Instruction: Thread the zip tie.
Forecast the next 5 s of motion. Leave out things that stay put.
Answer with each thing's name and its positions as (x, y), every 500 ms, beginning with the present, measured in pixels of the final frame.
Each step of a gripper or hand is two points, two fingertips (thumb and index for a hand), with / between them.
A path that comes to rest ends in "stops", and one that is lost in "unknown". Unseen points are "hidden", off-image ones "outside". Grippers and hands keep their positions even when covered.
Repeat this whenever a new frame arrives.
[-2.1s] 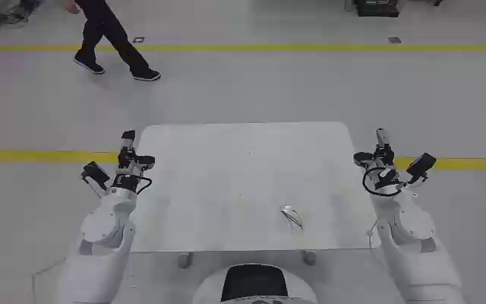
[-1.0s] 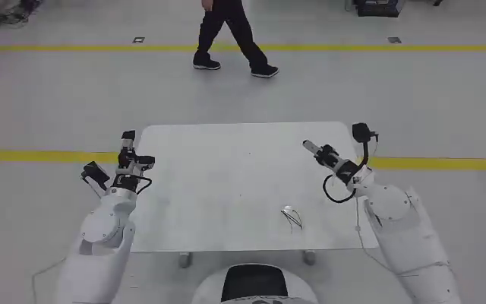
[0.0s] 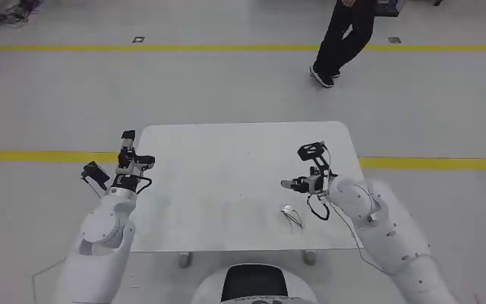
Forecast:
passerby's hand: (354, 3)/(349, 6) (387, 7)/(390, 11) outside outside outside outside outside outside outside outside outside
robot's right gripper: (280, 183)/(313, 174) (278, 195)/(310, 179) (278, 213)/(304, 186) (277, 219)/(300, 190) (281, 230)/(302, 200) (279, 229)/(302, 201) (278, 230)/(301, 202) (283, 226)/(302, 204) (290, 218)/(291, 218) stops

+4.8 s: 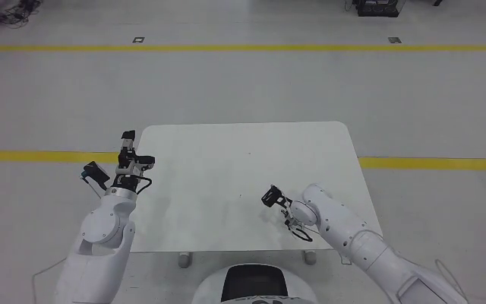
black zip tie: (292, 218) (292, 218) (292, 218) (292, 218) (291, 218) (293, 218) (294, 215) (291, 206) (282, 195) (278, 194) (277, 192)
robot's right gripper: (288, 220)/(290, 218) (289, 220)/(290, 218) (288, 220)/(291, 216) (288, 222)/(292, 217) (289, 217)/(290, 217) (292, 215)/(292, 215) (294, 212)/(294, 212) (288, 207)/(289, 206) (279, 193)/(280, 192) stops

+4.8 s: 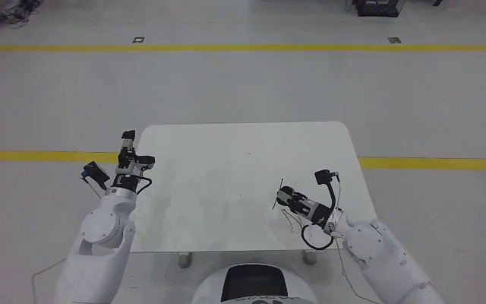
black zip tie: (278, 194) (276, 190) (275, 184) (278, 176) (281, 170) (281, 173) (282, 176) (280, 179) (272, 180) (270, 180) (267, 182)
robot's left gripper: (148, 158)/(129, 132) (148, 158)/(129, 132) (148, 158)/(129, 132) (148, 158)/(129, 132) (149, 156)/(133, 131) (187, 172)/(180, 149) (232, 195)/(229, 172) (247, 205)/(244, 179) (256, 207)/(252, 181) (261, 209)/(257, 182) (258, 204)/(262, 186)
robot's right gripper: (277, 192)/(277, 192) (277, 192)/(277, 192) (279, 177)/(279, 177) (281, 167)/(281, 167) (281, 167)/(281, 167) (280, 171)/(280, 171) (282, 174)/(282, 174) (278, 177)/(278, 177) (273, 178)/(273, 178) (270, 177)/(270, 177) (267, 180)/(267, 181)

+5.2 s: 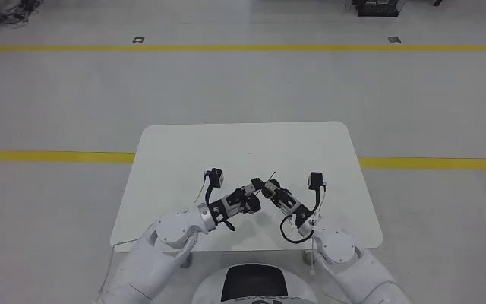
black zip tie: (265, 184) (267, 183) (268, 182) (268, 183) (266, 185) (265, 185) (266, 185) (265, 185) (264, 187) (259, 190) (258, 196)
robot's left gripper: (257, 201)/(261, 182) (257, 200)/(260, 182) (263, 194)/(265, 187) (261, 191)/(262, 190) (261, 192)/(261, 191) (260, 192)/(261, 190) (260, 191)/(260, 190) (260, 191)/(260, 191) (259, 192)/(260, 191) (256, 194)/(256, 194) (253, 203)/(253, 203)
robot's right gripper: (265, 182)/(265, 182) (266, 180)/(266, 181) (267, 180)/(267, 181) (267, 183)/(267, 183) (265, 183)/(265, 184) (265, 184)/(265, 184) (265, 184)/(265, 184) (264, 184)/(264, 184) (264, 185)/(264, 185) (278, 178)/(278, 189) (279, 184)/(280, 197)

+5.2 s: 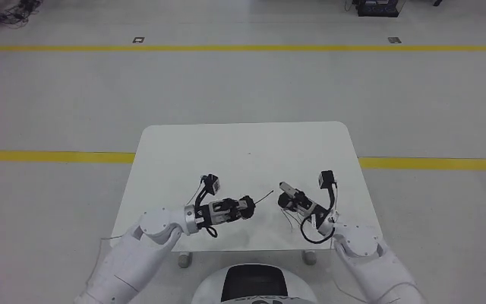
black zip tie: (260, 200) (261, 213) (262, 226) (271, 226) (269, 218) (270, 221) (270, 221) (270, 224) (270, 228) stops
robot's left gripper: (254, 204)/(254, 203) (248, 227)/(248, 227) (254, 228)/(254, 228) (264, 228)/(264, 228) (263, 221)/(263, 221) (263, 224)/(263, 224) (263, 224)/(263, 224) (263, 227)/(263, 226) (263, 230)/(263, 230) stops
robot's right gripper: (281, 183)/(281, 197) (295, 200)/(284, 220) (294, 208)/(283, 229) (289, 210)/(279, 231) (289, 208)/(279, 229) (298, 203)/(283, 226) (291, 207)/(282, 222) (288, 211)/(281, 222) (285, 215)/(280, 224) (284, 218)/(281, 224) (282, 222)/(281, 225)

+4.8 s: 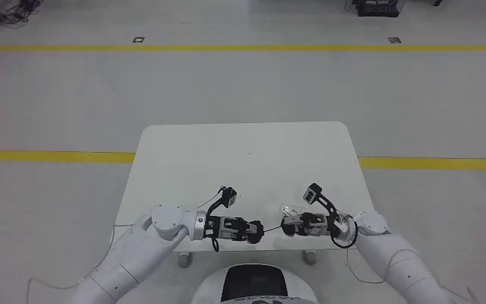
black zip tie: (271, 230) (271, 230) (272, 230) (271, 230) (270, 230) (269, 230) (269, 230) (269, 227) (268, 226) (267, 222) (267, 217)
robot's left gripper: (264, 231)/(264, 231) (264, 232)/(264, 231) (264, 232)/(264, 232) (263, 231)/(263, 231) (262, 232)/(262, 232) (262, 232)/(262, 232) (262, 232)/(262, 231) (255, 238)/(262, 223) (249, 238)/(260, 218) (261, 228)/(272, 206) (262, 226)/(273, 204)
robot's right gripper: (283, 220)/(281, 225) (282, 223)/(281, 225) (283, 222)/(281, 225) (282, 224)/(282, 224) (282, 223)/(281, 226) (281, 226)/(281, 226) (281, 226)/(281, 226) (283, 223)/(283, 223) (283, 222)/(283, 223) (284, 214)/(284, 214) (281, 213)/(281, 213)

